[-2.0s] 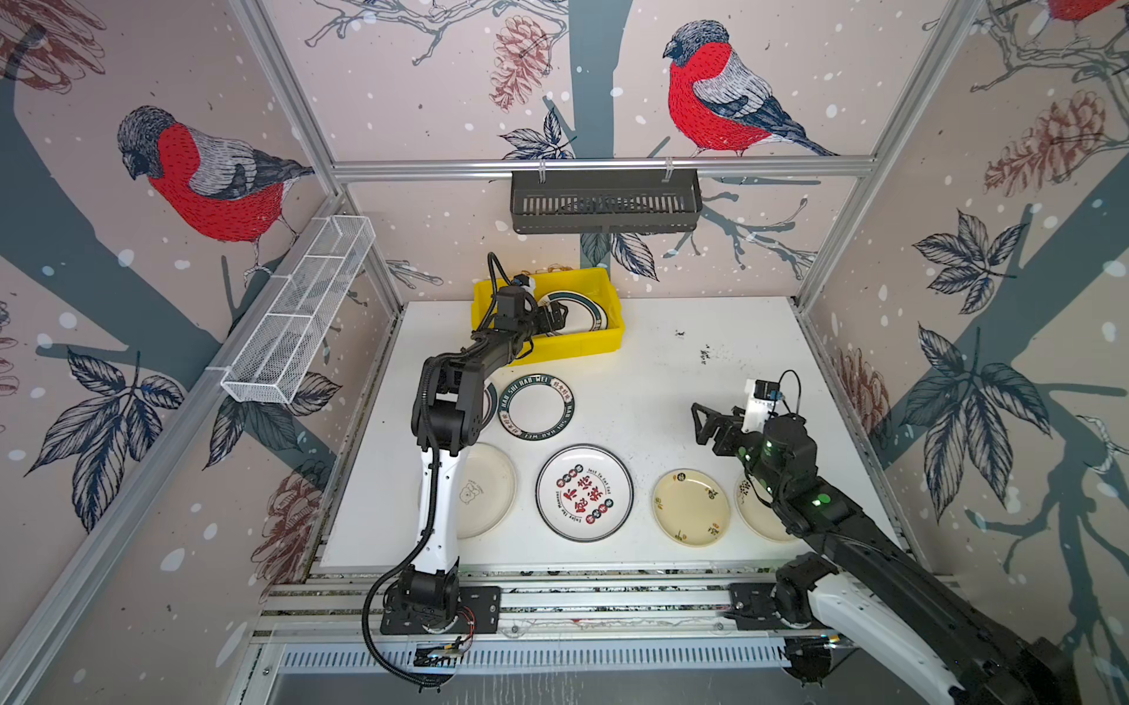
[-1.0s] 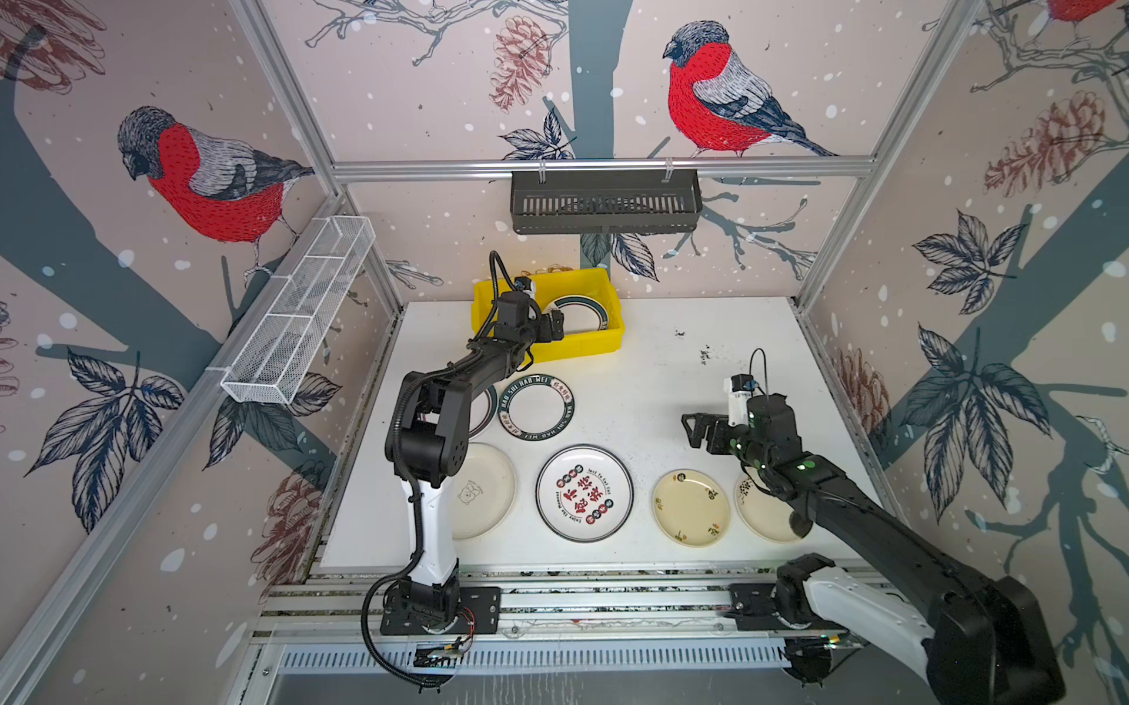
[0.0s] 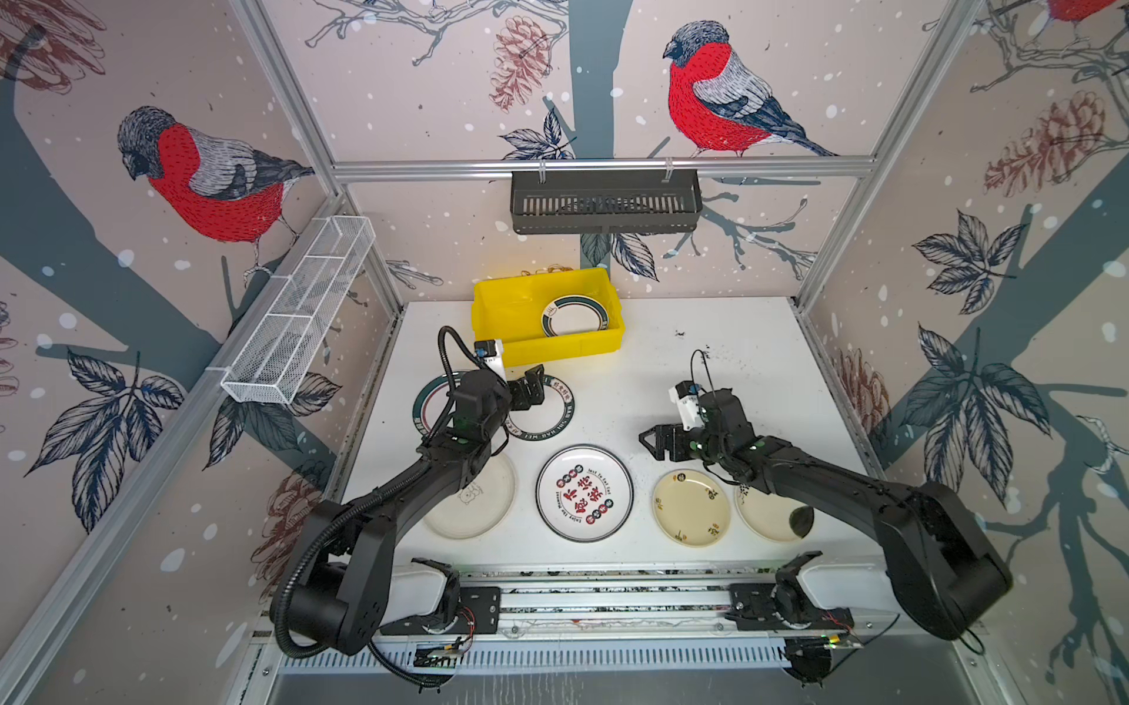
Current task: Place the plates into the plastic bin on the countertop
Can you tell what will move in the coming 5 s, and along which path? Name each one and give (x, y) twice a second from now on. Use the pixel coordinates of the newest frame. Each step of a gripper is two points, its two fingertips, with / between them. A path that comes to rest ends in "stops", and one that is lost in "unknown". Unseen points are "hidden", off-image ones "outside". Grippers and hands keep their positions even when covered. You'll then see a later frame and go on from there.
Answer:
white plate with red characters: (584, 492) (584, 492) (584, 492) (584, 492) (584, 492) (579, 490) (586, 479) (616, 453) (638, 424) (644, 397) (641, 388)
robot's left gripper: (503, 371)/(542, 368) (504, 392)/(542, 391) (510, 393)/(547, 392) (512, 394)/(548, 393) (513, 393)/(549, 392) (514, 393)/(550, 392) (514, 393)/(550, 392) (520, 392)/(555, 391) (543, 392)/(573, 389) (581, 383)/(604, 383) (610, 381)/(611, 380)
robot's right gripper: (640, 435)/(667, 433) (627, 436)/(643, 436) (619, 454)/(632, 453) (611, 465)/(620, 463) (615, 466)/(618, 465) (613, 461)/(614, 461) (621, 451)/(622, 450) (650, 433)/(652, 433) (677, 406)/(678, 407) (688, 384)/(689, 384) (692, 387)/(693, 388)

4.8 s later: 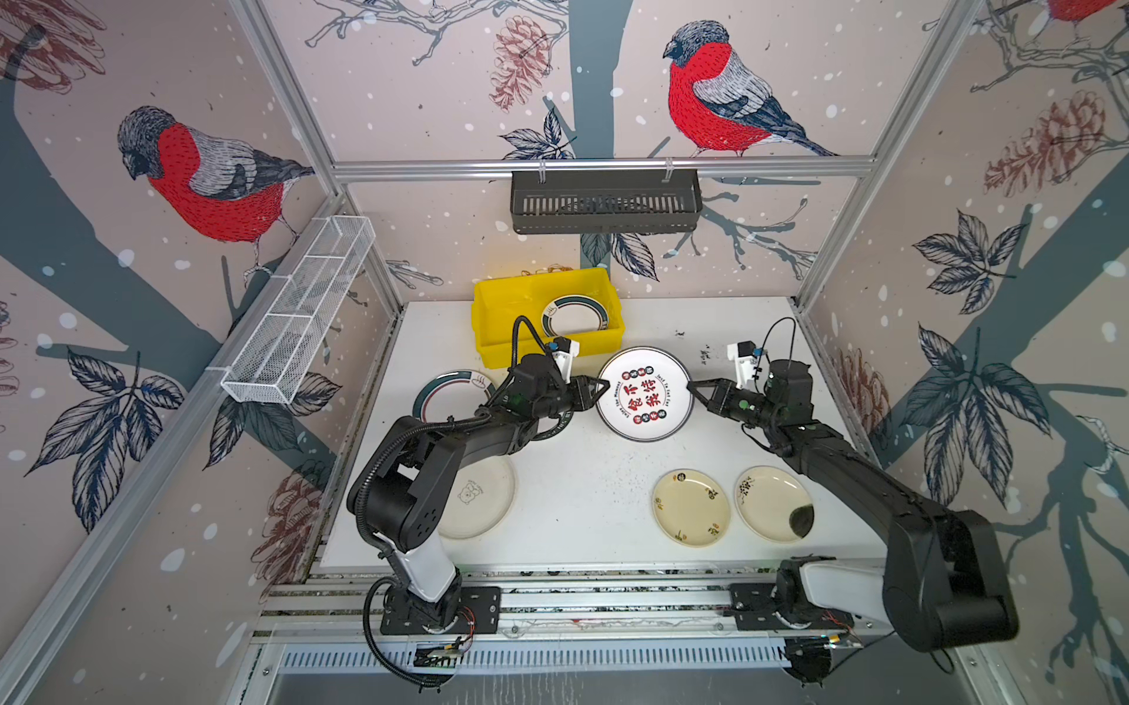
white plate with red characters: (644, 393) (636, 379) (620, 355) (583, 307) (571, 300) (567, 306) (569, 310) stops
robot's left gripper: (602, 385)/(609, 384) (612, 378)/(613, 378) (580, 348)/(582, 347) (543, 303)/(545, 302) (539, 293)/(541, 292) (541, 303)/(543, 303) (537, 308)/(568, 302) (525, 307)/(561, 304) (535, 335)/(573, 334) (544, 356)/(581, 356) (543, 361)/(580, 361)
robot's right gripper: (690, 386)/(690, 386) (689, 387)/(695, 389) (691, 379)/(712, 383) (699, 389)/(724, 391) (695, 397)/(719, 399) (694, 397)/(717, 399) (694, 393)/(717, 397) (687, 397)/(712, 404) (696, 426)/(732, 437) (683, 467)/(719, 479) (674, 485)/(712, 499)

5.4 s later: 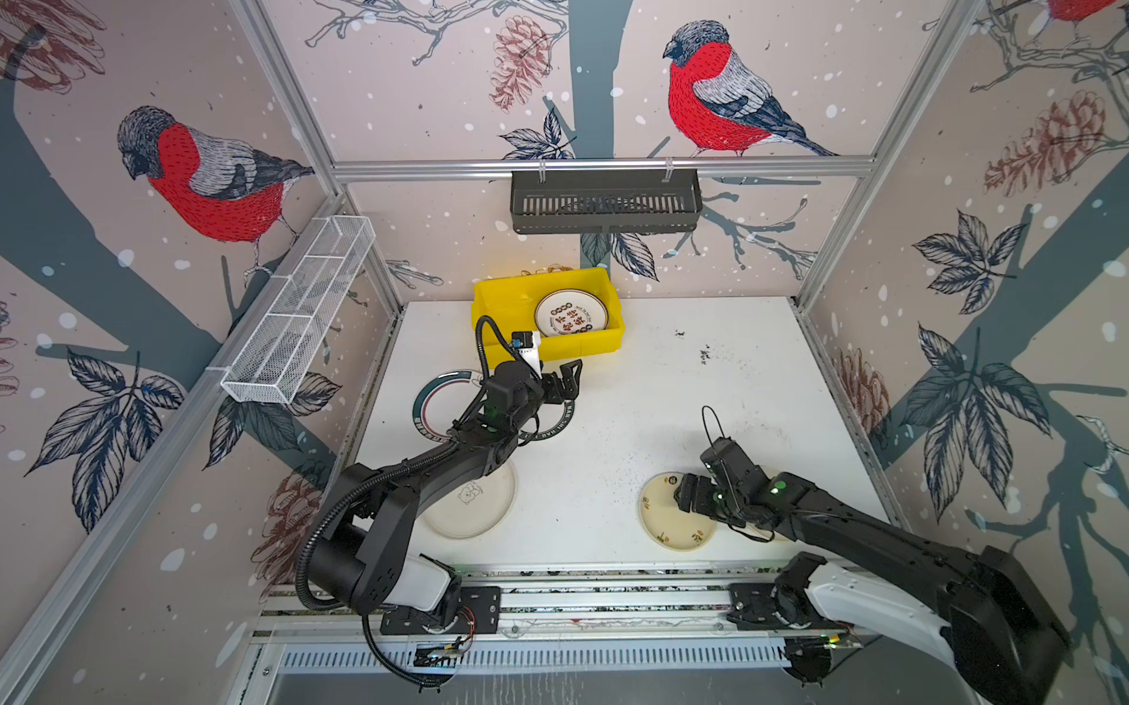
small yellow floral plate: (677, 509) (665, 508) (658, 488) (652, 473) (647, 476) (647, 476) (645, 473) (644, 467) (649, 441) (649, 413) (647, 394)
robot's left gripper: (543, 363)/(580, 363) (541, 364)/(577, 364) (536, 366)/(573, 364) (535, 366)/(571, 364) (536, 366)/(572, 364) (537, 364)/(572, 362) (537, 365)/(572, 362) (537, 365)/(572, 362) (541, 368)/(575, 365) (554, 374)/(584, 369) (584, 376)/(601, 372)
robot's right gripper: (672, 492)/(705, 504) (678, 494)/(693, 500) (684, 486)/(688, 488) (685, 476)/(685, 476) (680, 470)/(688, 474) (671, 475)/(678, 480) (670, 476)/(672, 477) (671, 470)/(672, 471) (677, 443)/(678, 444) (677, 418)/(678, 418) (676, 399)/(677, 400)

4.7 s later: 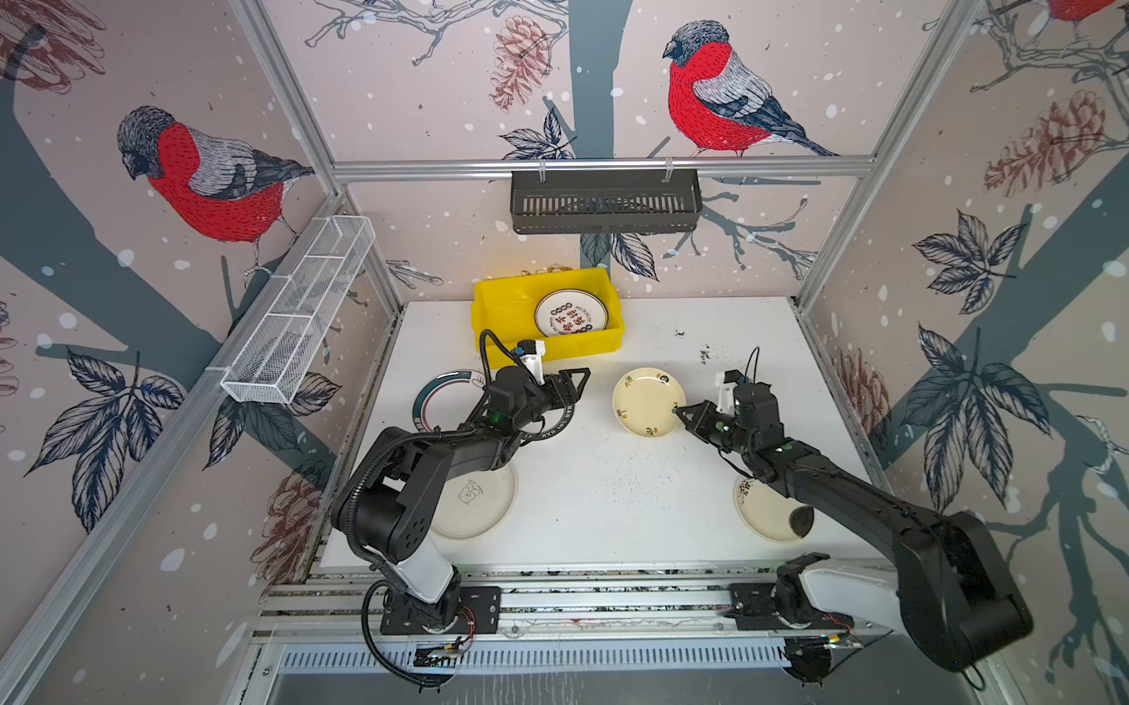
small yellow floral plate: (649, 402) (644, 390) (640, 386) (637, 382) (630, 371) (605, 347) (580, 324) (564, 310) (569, 314) stops
robot's left gripper: (567, 376)/(589, 372) (594, 378)/(608, 374) (605, 378)/(612, 376) (608, 377)/(610, 377) (601, 359)/(603, 358) (551, 312)/(552, 311) (539, 301)/(541, 301) (538, 303)/(540, 302) (531, 306)/(556, 301) (526, 309)/(559, 305) (517, 318)/(552, 314)
robot's right gripper: (678, 409)/(679, 410) (674, 396)/(675, 396) (671, 391)/(671, 391) (666, 388)/(667, 389) (658, 378)/(681, 390) (677, 382)/(705, 393) (696, 389)/(727, 402) (700, 391)/(731, 404) (701, 393)/(733, 408) (709, 398)/(744, 418) (724, 424)/(761, 451)

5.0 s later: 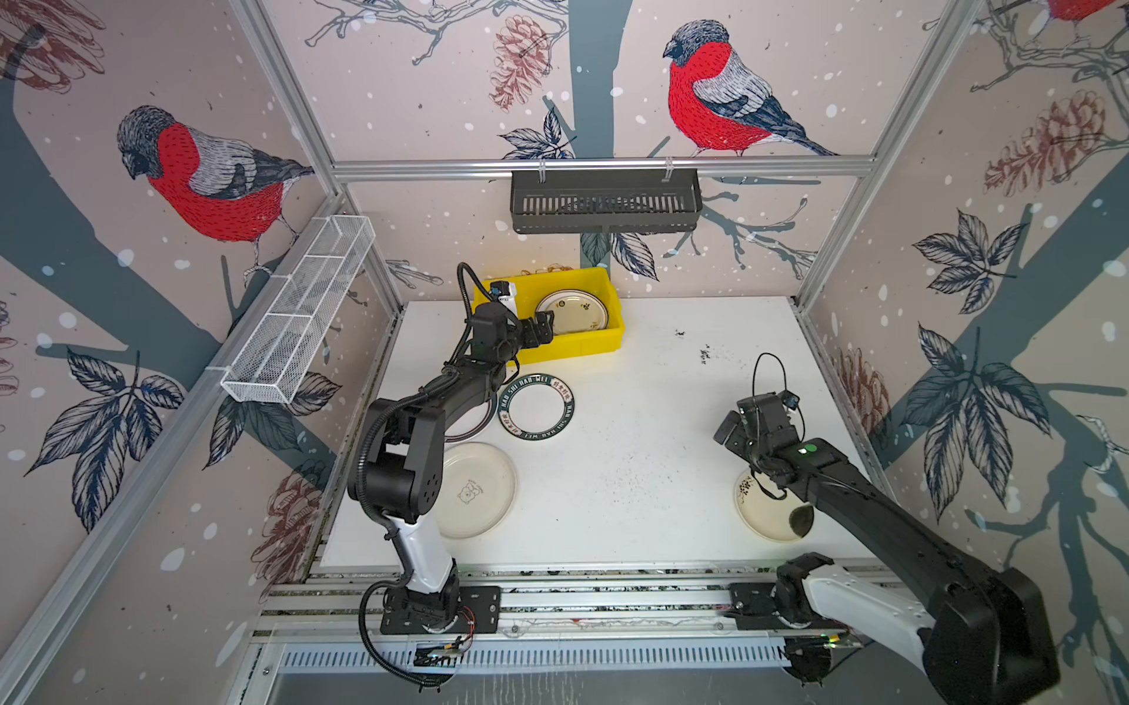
cream plate with dark patch: (774, 502) (771, 498) (758, 481) (738, 459) (706, 428) (682, 412) stops
robot's left gripper: (517, 318)/(552, 314) (517, 340)/(550, 335) (522, 345)/(553, 339) (528, 347)/(558, 341) (526, 347)/(557, 341) (526, 348)/(558, 342) (538, 351)/(570, 347) (562, 357)/(591, 354) (583, 361)/(612, 360) stops
robot's right gripper: (724, 424)/(761, 451) (715, 448)/(751, 475) (702, 444)/(736, 470) (685, 424)/(716, 448) (649, 403)/(678, 421) (631, 403)/(659, 417) (687, 393)/(715, 413) (702, 418)/(727, 439) (699, 412)/(717, 430) (699, 413)/(708, 423) (703, 418)/(704, 420)

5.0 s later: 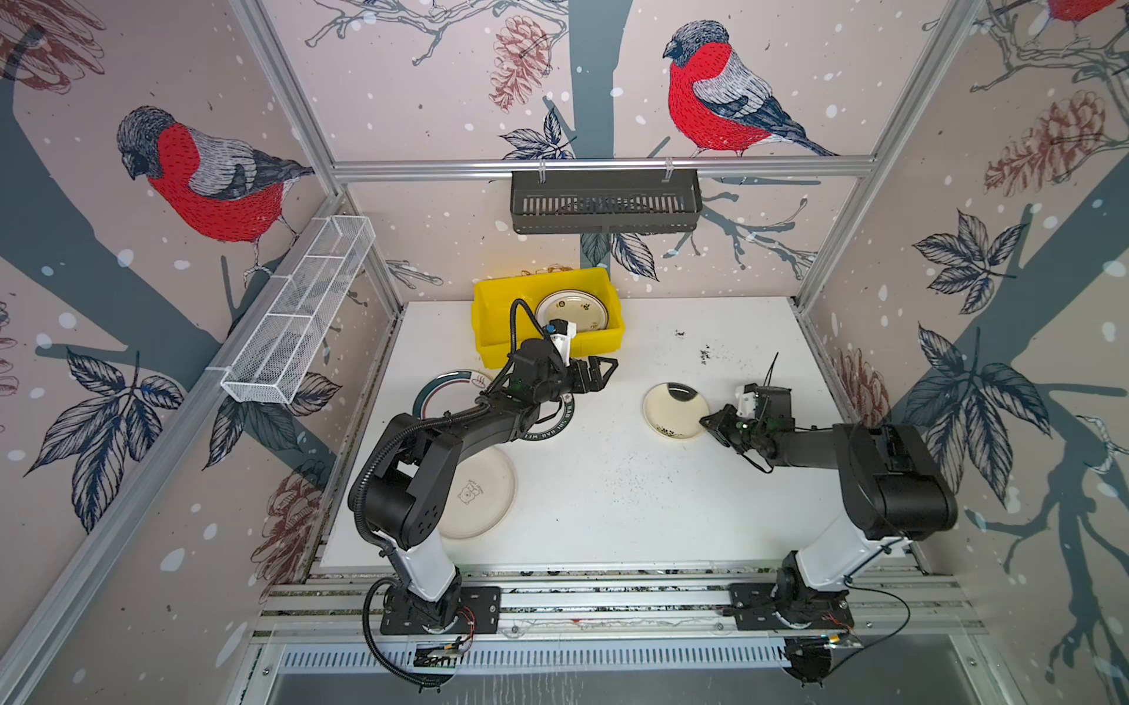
cream plate with dark patch: (676, 411) (682, 396) (687, 384) (690, 375) (679, 375) (673, 371) (666, 367) (660, 363) (617, 327) (586, 305) (572, 306)
robot's left gripper: (588, 364)/(617, 363) (592, 370)/(620, 369) (605, 372)/(632, 373) (619, 377)/(646, 379) (630, 377)/(649, 379) (641, 377)/(645, 378) (640, 376)/(642, 376) (631, 360)/(633, 360) (593, 314)/(595, 313) (557, 302)/(559, 302) (548, 308)/(550, 308)
robot's right gripper: (703, 418)/(704, 420) (709, 412)/(710, 413) (719, 390)/(720, 390) (718, 387)/(719, 387) (709, 385)/(710, 385) (699, 388)/(699, 388) (687, 383)/(696, 389) (685, 375)/(709, 389) (698, 373)/(727, 387) (705, 379)/(735, 393) (709, 379)/(740, 394)

